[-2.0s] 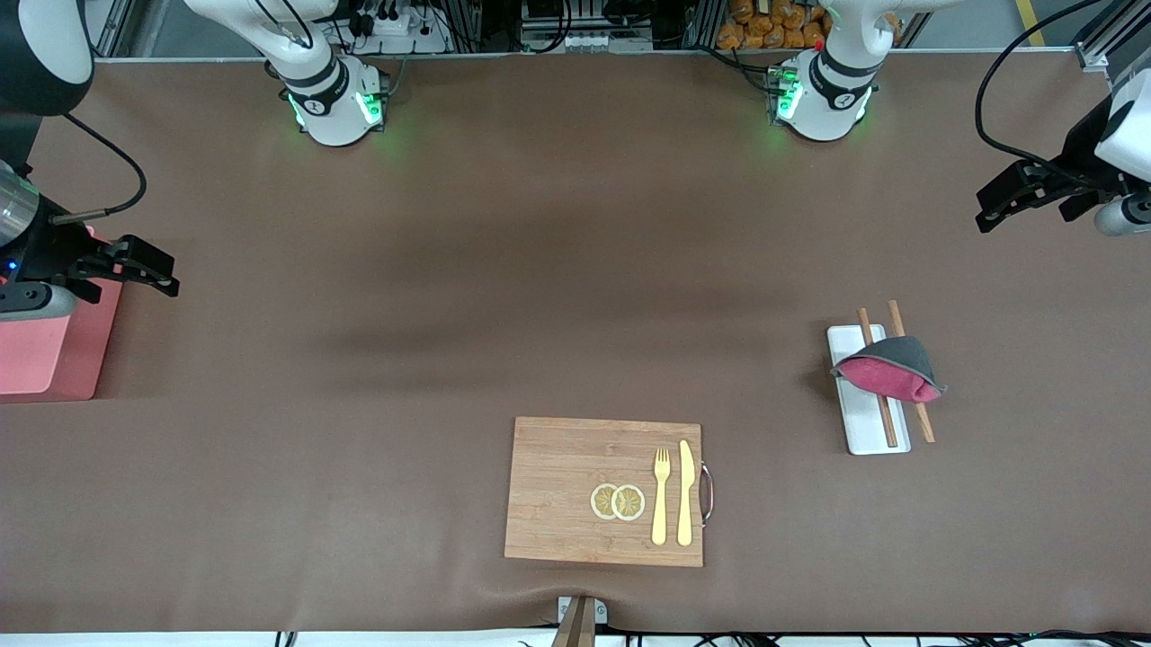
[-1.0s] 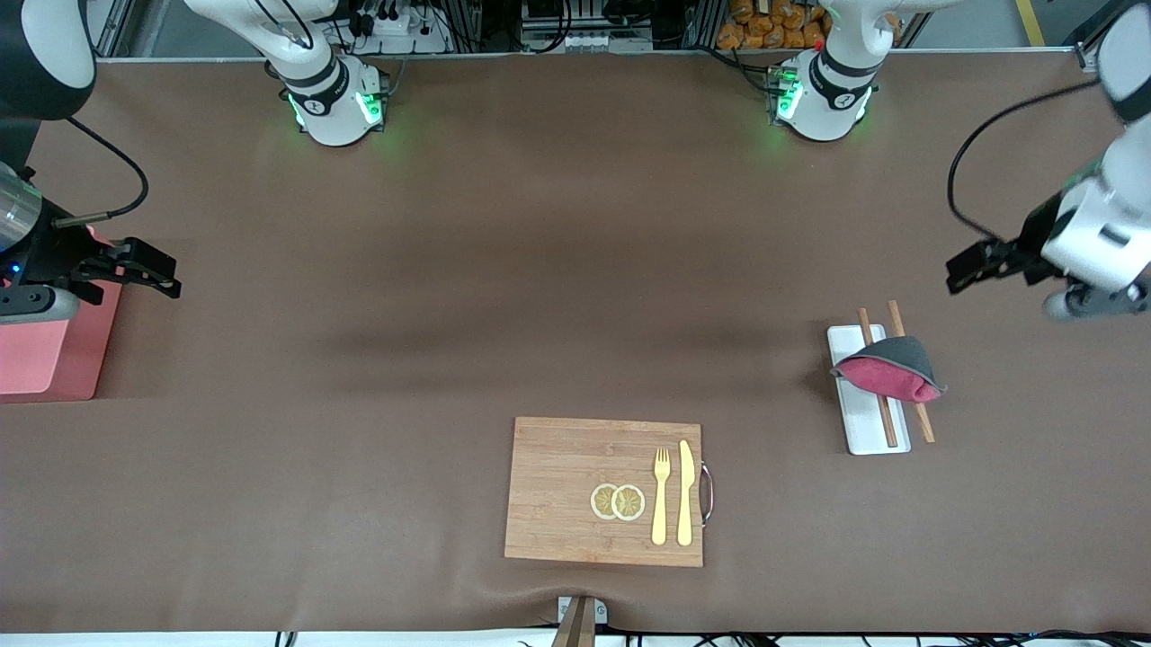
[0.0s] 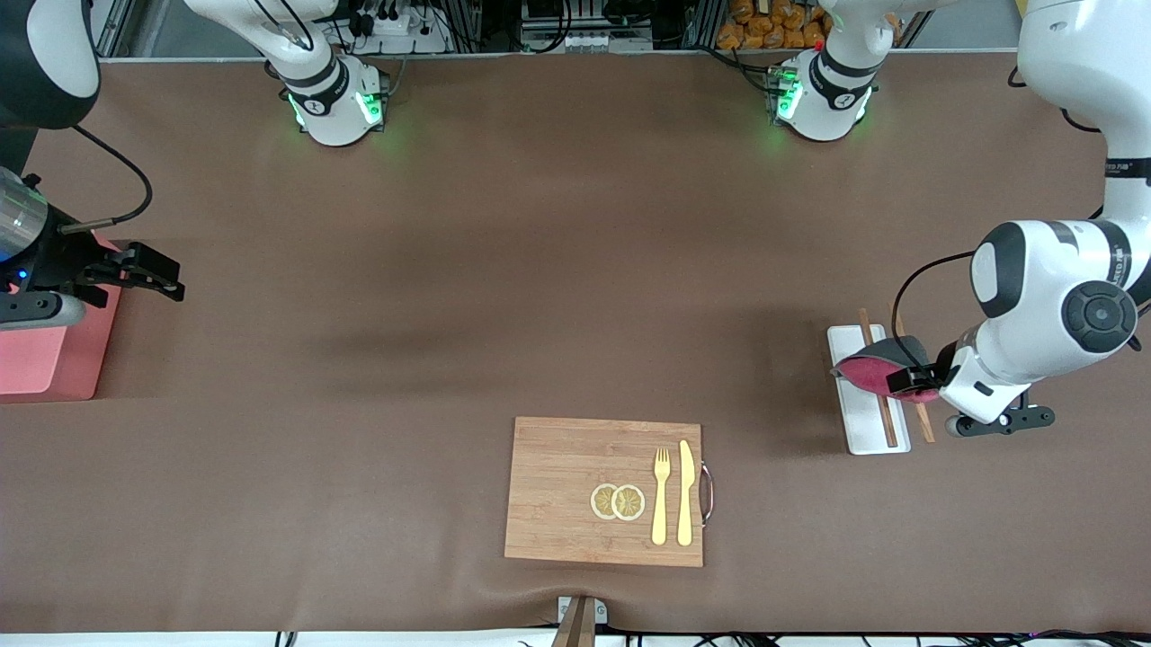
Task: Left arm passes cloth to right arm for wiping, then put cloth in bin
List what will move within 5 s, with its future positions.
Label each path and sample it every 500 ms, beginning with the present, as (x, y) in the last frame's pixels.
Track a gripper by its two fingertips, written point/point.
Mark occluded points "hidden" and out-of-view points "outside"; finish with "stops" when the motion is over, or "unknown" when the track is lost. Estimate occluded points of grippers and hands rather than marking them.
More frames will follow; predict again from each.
pink and grey cloth: (890, 370) (890, 370) (890, 370) (883, 370) (853, 367) (754, 344) (622, 316) (516, 313) (488, 299) (486, 302) (468, 312)
robot's left gripper: (896, 389)/(950, 381) (891, 388)/(939, 382) (898, 389)/(927, 384) (912, 387)/(919, 386) (895, 384)/(900, 383) (786, 358)/(790, 357) (652, 321)/(656, 319) (546, 315)/(549, 313) (502, 305)/(505, 303) stops
robot's right gripper: (109, 301)/(179, 294) (111, 304)/(181, 298) (123, 295)/(188, 298) (174, 263)/(222, 285) (245, 238)/(279, 279) (314, 245)/(343, 293) (374, 254)/(399, 308) (430, 256)/(452, 311) (469, 265)/(488, 320) (492, 284)/(500, 311) (500, 298)/(501, 301)

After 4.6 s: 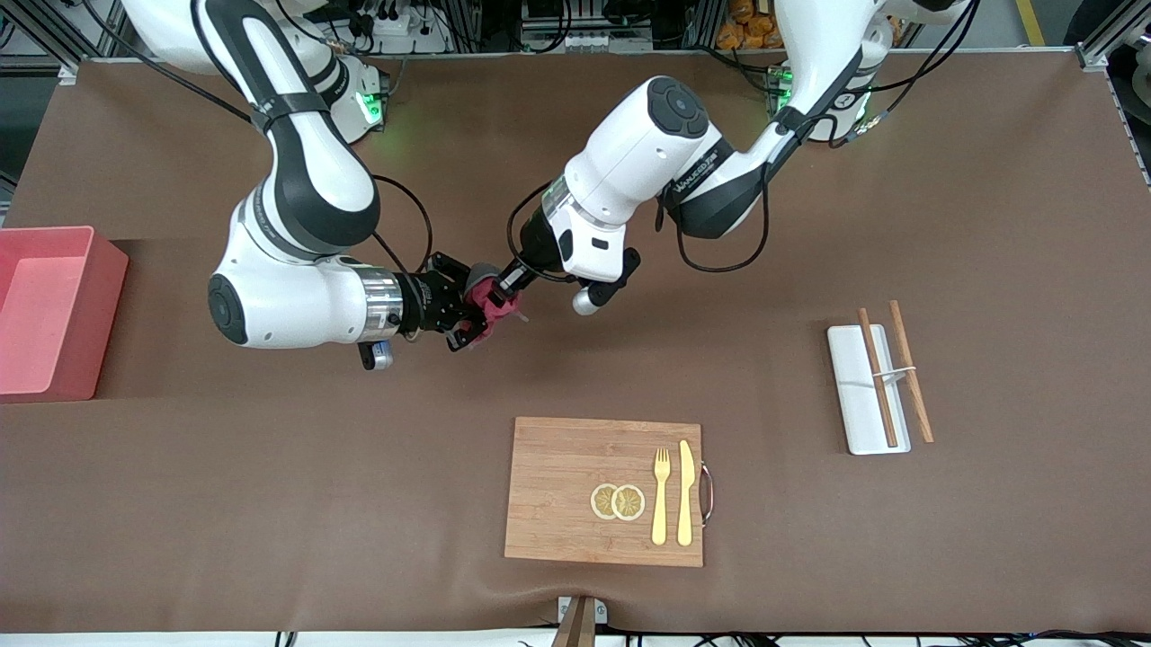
pink and grey cloth: (486, 302) (466, 314) (445, 326) (398, 357) (366, 379) (261, 383) (162, 373) (203, 381) (312, 384) (399, 371) (425, 369)
robot's left gripper: (495, 301)/(497, 298) (496, 307)/(501, 302) (527, 334)/(553, 303) (614, 345)/(644, 304) (740, 332)/(786, 299) (851, 308)/(907, 286) (901, 304)/(957, 283) (908, 288)/(970, 268) (957, 253)/(1029, 243) (959, 244)/(1031, 234) (962, 242)/(1036, 229)
robot's right gripper: (493, 288)/(500, 309) (499, 299)/(501, 302) (451, 325)/(452, 327) (397, 356)/(399, 358) (362, 380)/(364, 381) (263, 388)/(265, 389) (157, 385)/(160, 384) (197, 393)/(199, 392) (303, 394)/(305, 394) (423, 367)/(425, 368) (446, 368)/(448, 369)

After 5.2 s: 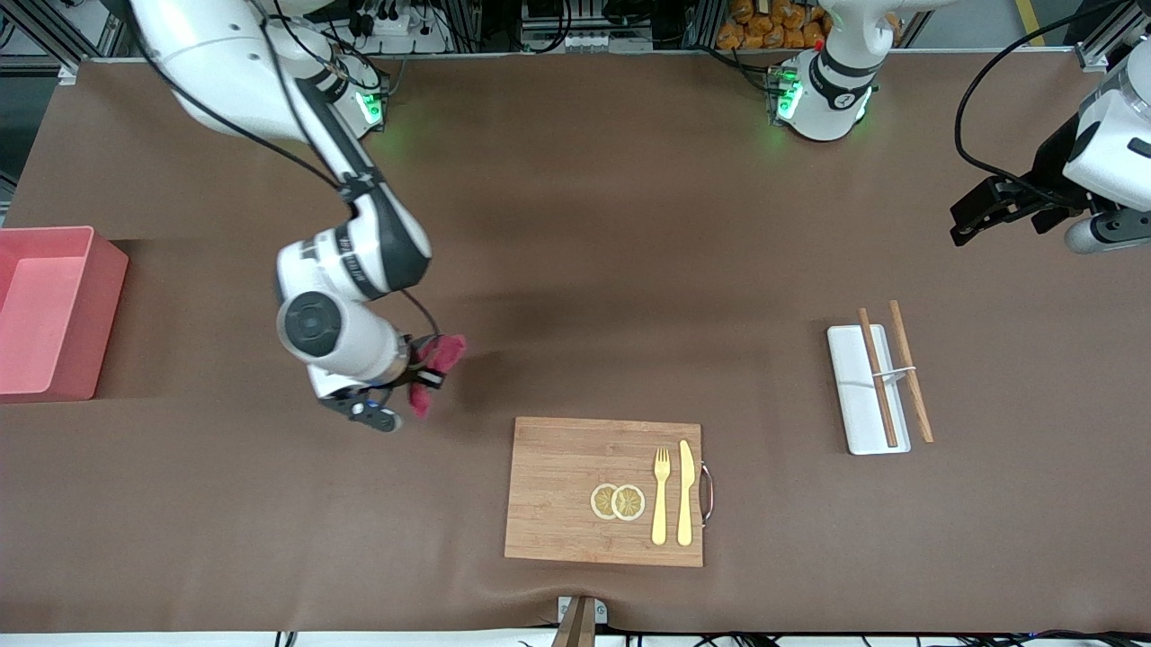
pink and grey cloth: (433, 368) (306, 362) (178, 355) (110, 345) (82, 334) (53, 323) (46, 319) (45, 318) (45, 318) (45, 318) hidden
robot's right gripper: (424, 375)/(426, 376) (326, 381)/(329, 381) (192, 372)/(195, 372) (48, 347)/(51, 347) outside outside/(12, 318) outside/(37, 312) outside/(30, 329) outside/(34, 340) (55, 367)/(109, 358) (132, 354)/(189, 358)

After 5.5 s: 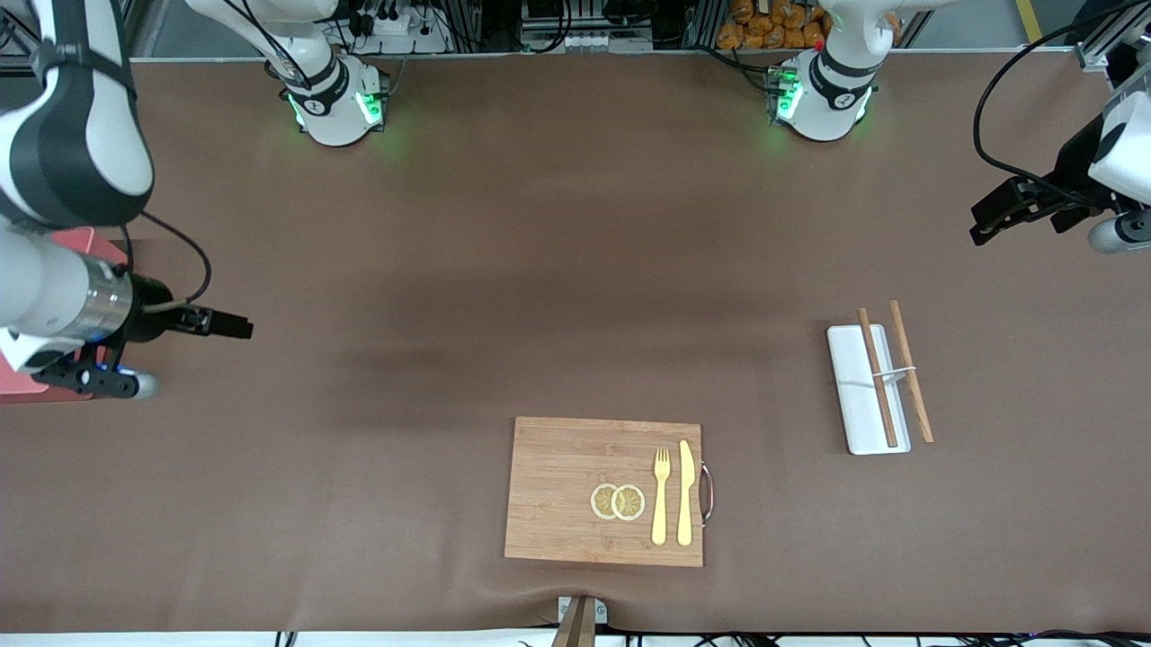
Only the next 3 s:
robot's right gripper: (191, 320)/(248, 329) (156, 285)/(218, 294) (160, 267)/(224, 272) (143, 269)/(210, 274) stops

